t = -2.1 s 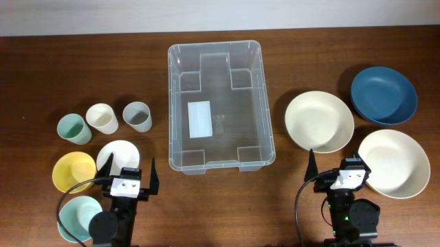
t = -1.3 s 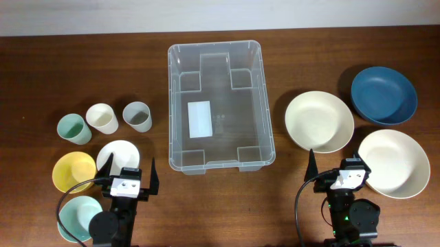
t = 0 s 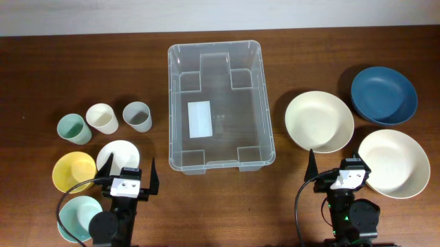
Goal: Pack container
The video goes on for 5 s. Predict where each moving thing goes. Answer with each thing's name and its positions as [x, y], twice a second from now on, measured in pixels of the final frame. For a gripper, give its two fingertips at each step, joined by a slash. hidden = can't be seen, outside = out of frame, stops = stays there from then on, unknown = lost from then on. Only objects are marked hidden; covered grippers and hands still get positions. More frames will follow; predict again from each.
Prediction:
cream bowl: [320, 121] [320, 121] [320, 121] [320, 121] [320, 121] [320, 121] [320, 121] [317, 121] [311, 117] [309, 113] [305, 110]
robot's left gripper: [112, 154]/[152, 158] [114, 156]/[152, 157] [107, 138]/[146, 137] [104, 119]/[144, 116] stops
robot's right gripper: [312, 150]/[350, 149] [309, 154]/[344, 155] [314, 137]/[350, 142] [341, 115]/[378, 127] [345, 104]/[378, 118] [332, 114]/[362, 127] [326, 122]/[353, 134] [332, 125]/[346, 131] [338, 127]/[339, 128] [336, 125]/[336, 125] [331, 122]/[331, 122]

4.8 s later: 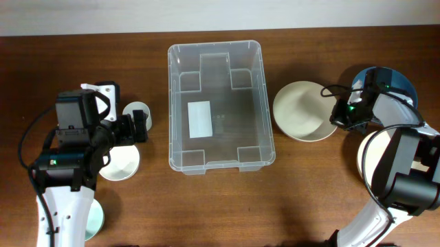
cream bowl: [306, 111] [304, 107] [317, 89] [298, 67] [215, 84] [212, 76] [214, 86] [219, 93] [223, 97] stops
robot's right gripper: [332, 122]/[332, 122] [328, 119]/[328, 119] [342, 107]/[342, 107] [342, 73]/[342, 73] [250, 77]/[250, 77] [243, 70]/[243, 70] [242, 79]/[244, 79] [237, 81]/[260, 75] [335, 44]/[370, 44] [344, 94]/[373, 93] [350, 98]/[365, 98]

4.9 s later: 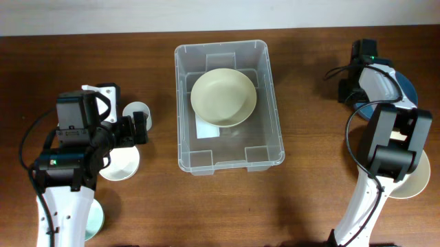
dark blue bowl: [384, 95] [388, 97] [393, 91] [385, 66] [304, 71] [224, 75] [224, 88] [224, 95] stops
robot's right gripper: [347, 99]/[368, 99] [357, 96]/[358, 96] [357, 95]/[357, 95] [350, 48]/[350, 48] [238, 78]/[238, 78] [219, 111]/[219, 111] [216, 122]/[217, 112] [238, 84]/[247, 72] [381, 96]/[398, 103] [360, 135]/[374, 142] [355, 149]/[367, 156]

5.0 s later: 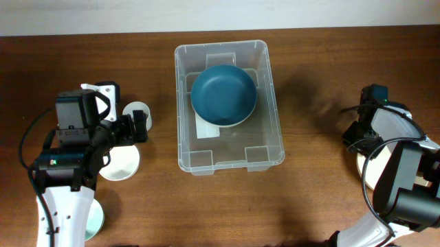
cream bowl: [394, 164] [394, 164] [394, 164] [337, 130] [280, 95] [223, 61] [224, 75] [225, 88] stops
robot's right gripper: [355, 149]/[367, 156] [354, 149]/[366, 156] [362, 154]/[362, 154] [356, 143]/[356, 143] [304, 76]/[304, 76] [221, 103]/[221, 103] [227, 110]/[227, 110] [230, 112]/[229, 104] [228, 111]/[229, 100] [289, 52]/[326, 46] [360, 97]/[396, 115]

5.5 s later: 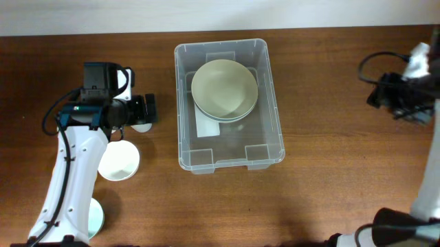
grey cup: [137, 117] [137, 117] [137, 117] [137, 117] [137, 117] [137, 117] [138, 115] [139, 113] hidden hidden [245, 143]
robot's left gripper: [119, 111]/[154, 106] [119, 113]/[154, 108] [119, 113]/[154, 108] [119, 113]/[154, 108] [118, 101]/[153, 96] [129, 104]/[160, 100] [143, 112]/[157, 110] [148, 111]/[149, 111] [176, 74]/[176, 74] [244, 120]/[245, 120] [257, 142]/[257, 142]
robot's right gripper: [367, 100]/[385, 106] [307, 100]/[307, 100] [272, 99]/[272, 99] [281, 97]/[283, 96] [355, 91]/[365, 94] [366, 95]/[384, 100] stops

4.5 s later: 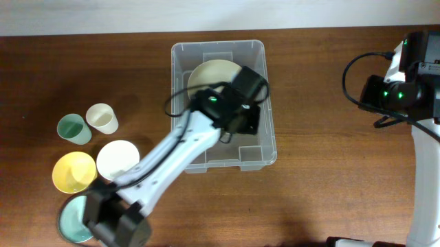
cream cup: [102, 118] [102, 118] [102, 118] [102, 118] [102, 118] [102, 118] [143, 113] [183, 108] [235, 118] [250, 138] [250, 146]
robot's left gripper: [244, 120]/[245, 120] [257, 142]/[257, 142] [259, 149]/[267, 151] [246, 134]/[257, 136] [112, 87]/[140, 78] [98, 110]/[121, 101] [118, 118]/[118, 118] [155, 74]/[155, 73] [247, 106]/[248, 106] [262, 140]/[263, 140] [255, 139]/[268, 143]

